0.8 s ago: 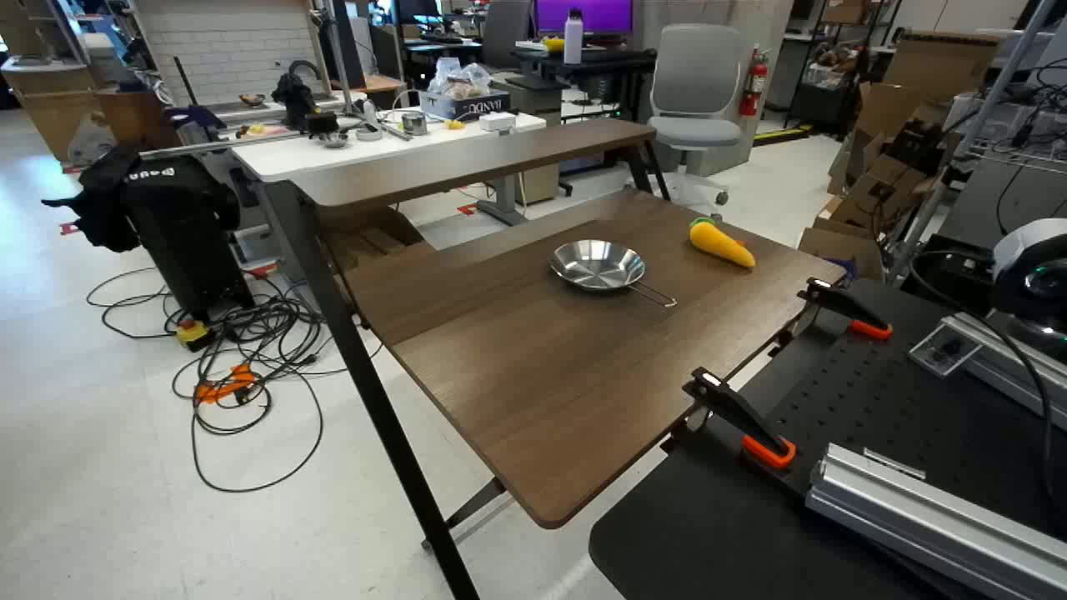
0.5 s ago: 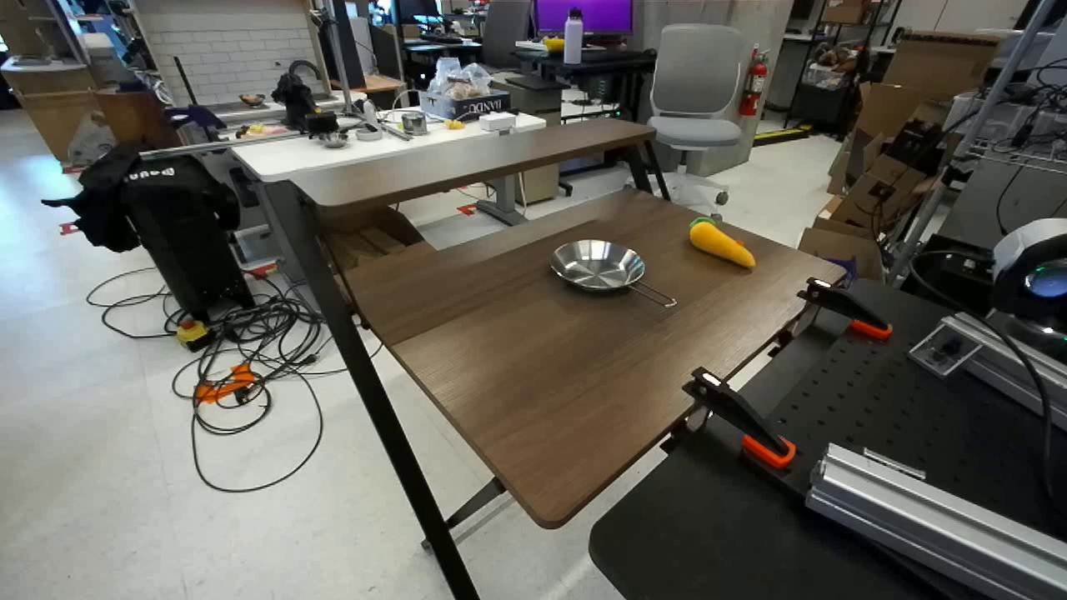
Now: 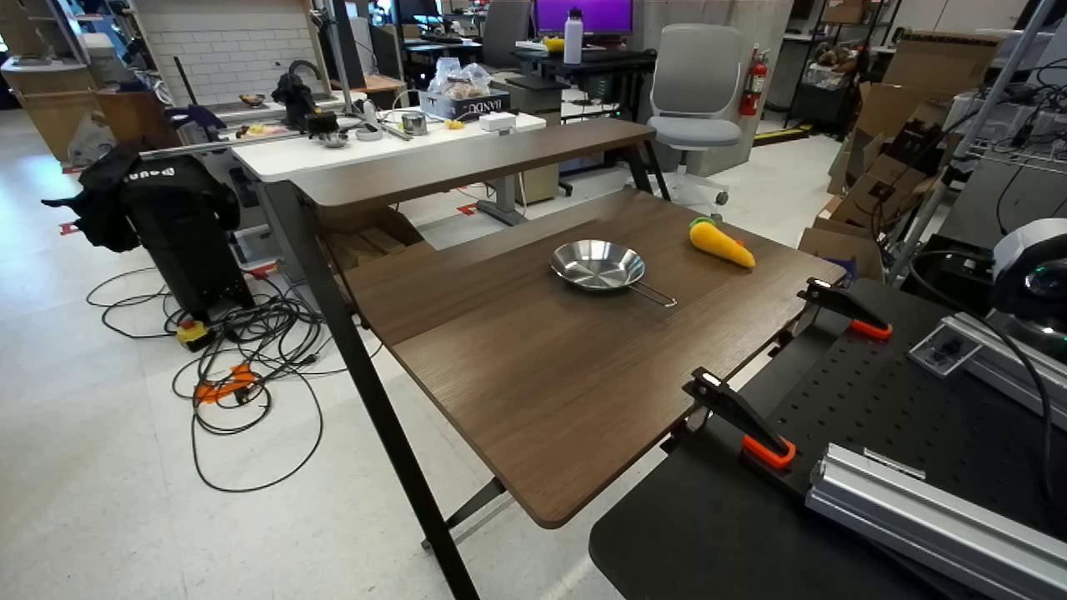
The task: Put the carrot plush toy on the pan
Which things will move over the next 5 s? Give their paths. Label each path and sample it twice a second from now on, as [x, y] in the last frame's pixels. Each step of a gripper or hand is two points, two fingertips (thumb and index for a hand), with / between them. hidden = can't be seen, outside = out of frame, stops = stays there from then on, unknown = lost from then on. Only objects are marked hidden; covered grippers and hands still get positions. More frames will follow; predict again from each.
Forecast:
orange carrot plush toy: [720, 243] [720, 243] [720, 243] [720, 243] [720, 243] [720, 243] [720, 243] [720, 243] [712, 236] [702, 226] [692, 216]
human hand: outside outside outside [1047, 120]/[1032, 146] [1021, 145]/[1006, 171] [998, 170]/[984, 194] [992, 179]/[980, 203] [988, 194]/[978, 214] [1004, 179]/[991, 199] [1025, 156]/[1009, 177] [1046, 133]/[1026, 155]
gripper: outside [902, 6]/[855, 13] [867, 78]/[821, 91] [824, 135]/[782, 151] [778, 174]/[741, 192] [745, 202]/[712, 221] [737, 223]/[705, 243] [737, 230]/[706, 251] [734, 244]/[710, 261] [719, 251]/[713, 256] [698, 228]/[695, 230]

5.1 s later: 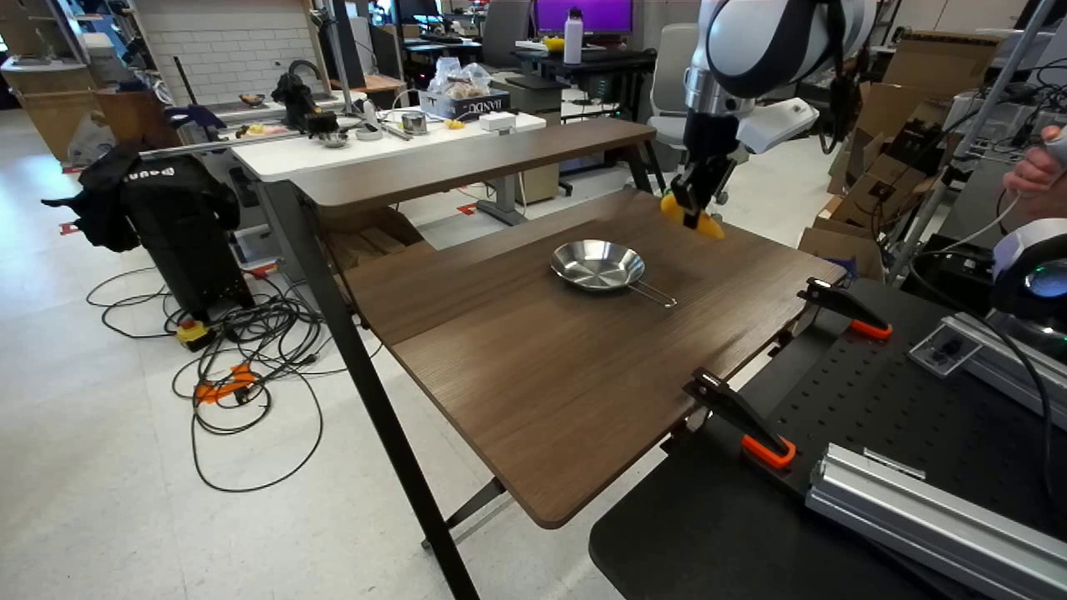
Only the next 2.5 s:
orange carrot plush toy: [690, 215] [663, 214] [636, 214] [616, 220] [608, 247] [603, 262]
human hand: [1049, 130]/[1029, 152] [1039, 138]/[1021, 160] [1030, 145]/[1014, 168] [1020, 153]/[1005, 178] [1024, 154]/[1010, 180] outside
gripper: [695, 224]/[692, 226] [661, 210]/[658, 212] [631, 215]/[628, 218] [619, 227]/[616, 230] [627, 235]/[612, 250] [638, 226]/[611, 252]

